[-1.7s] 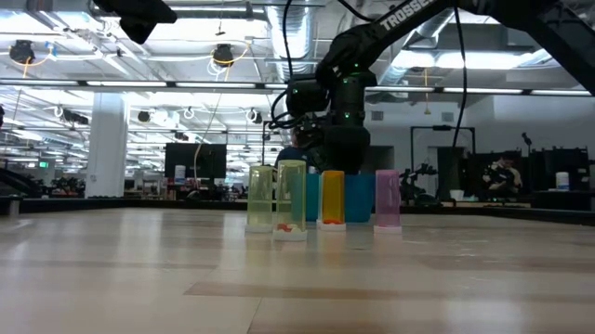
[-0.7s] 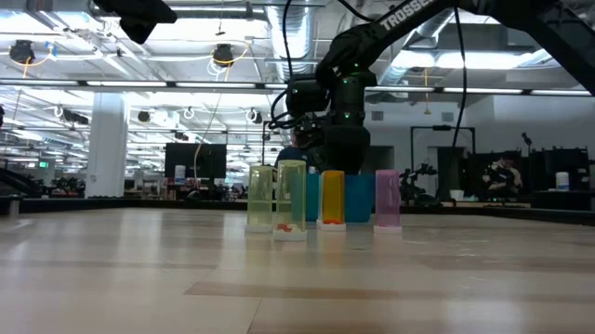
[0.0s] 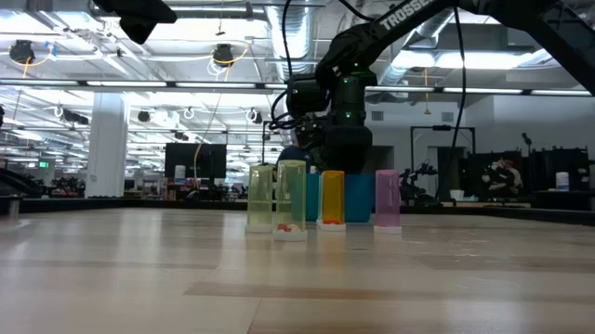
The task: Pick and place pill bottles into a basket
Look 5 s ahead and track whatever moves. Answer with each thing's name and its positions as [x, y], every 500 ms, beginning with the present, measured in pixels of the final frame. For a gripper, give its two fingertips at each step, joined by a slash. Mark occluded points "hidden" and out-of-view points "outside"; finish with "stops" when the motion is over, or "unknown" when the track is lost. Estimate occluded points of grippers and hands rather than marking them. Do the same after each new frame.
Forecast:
robot's right gripper: [343, 203]/[342, 204] [350, 203]/[349, 204] [347, 203]/[345, 204] [339, 202]/[338, 203] [329, 200]/[328, 201] [324, 174]/[323, 175] [379, 140]/[377, 146] [376, 118]/[371, 128] [395, 158]/[387, 164] [396, 193]/[386, 196] [395, 217]/[385, 217]

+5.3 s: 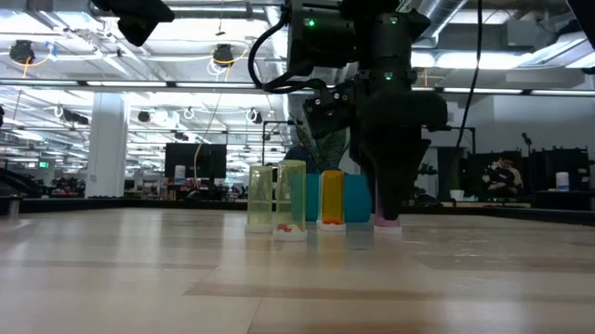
pink pill bottle: [388, 201] [388, 201] [387, 176] [359, 133] [331, 118] [328, 130] [327, 133] [335, 133] [344, 150] [344, 162] [340, 163]
robot's right gripper: [390, 218]/[381, 216] [387, 217]/[383, 216] [406, 208]/[402, 207] [356, 137]/[354, 140] [327, 128]/[327, 129] [323, 140]/[324, 141] [322, 142]/[322, 143] [336, 138]/[335, 140] [346, 160]/[345, 162] [340, 170]/[339, 171] [336, 169]/[335, 170]

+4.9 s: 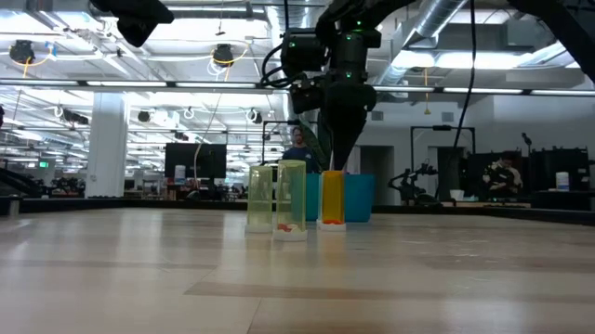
robot's right gripper: [338, 169]/[336, 171] [333, 169]/[332, 170] [330, 168]/[329, 170] [331, 169]/[329, 170] [331, 169]/[330, 170] [330, 168]/[329, 170] [336, 191]/[334, 192] [336, 197]/[334, 197] stops

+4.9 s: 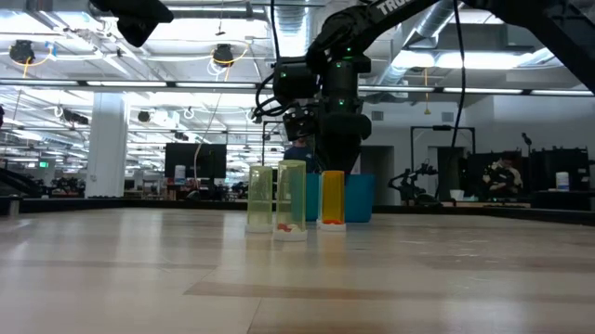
robot's left gripper: [174, 19]/[174, 19] [174, 19]/[174, 19] [174, 19]/[174, 19] [174, 19]/[174, 19] [173, 21]/[173, 21] [187, 25]/[187, 25] [190, 37]/[190, 37] [209, 65]/[204, 59] [255, 110]/[233, 96] [278, 145]/[251, 139] [282, 150]/[256, 150]
robot's right gripper: [336, 196]/[332, 197] [338, 196]/[335, 197] [343, 196]/[340, 197] [332, 165]/[329, 168] [356, 95]/[353, 109] [402, 61]/[392, 80] [458, 141]/[455, 147] [464, 186]/[469, 182] [477, 207]/[480, 200] [506, 193]/[510, 182] [502, 190]/[506, 179]

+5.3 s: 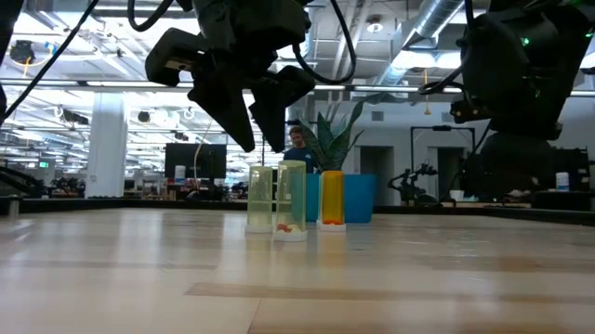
pale yellow pill bottle: [259, 199] [259, 199] [259, 199] [259, 199] [259, 199] [259, 199] [259, 199] [259, 199] [258, 196] [255, 181] [258, 145]
robot's left gripper: [279, 152]/[252, 151] [280, 151]/[251, 151] [285, 163]/[253, 164] [284, 175]/[250, 176] [274, 191]/[238, 190] [274, 193]/[239, 191] [268, 210]/[231, 206] [269, 209]/[234, 204] [264, 208]/[242, 205] [258, 190]/[241, 187] [258, 149]/[244, 145]

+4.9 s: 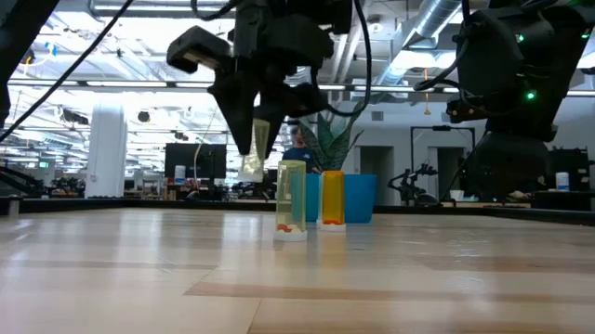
pale yellow pill bottle: [255, 151] [272, 118] [259, 131] [278, 129] [300, 126] [309, 135] [311, 145] [310, 159] [308, 173] [308, 179] [309, 179]
robot's left gripper: [259, 158]/[244, 154] [274, 126]/[265, 122] [259, 136]/[255, 131] [281, 133]/[278, 130] [309, 129]/[304, 128] [313, 134]/[308, 133] [312, 154]/[308, 154] [314, 167]/[309, 166] [312, 181]/[307, 181] stops

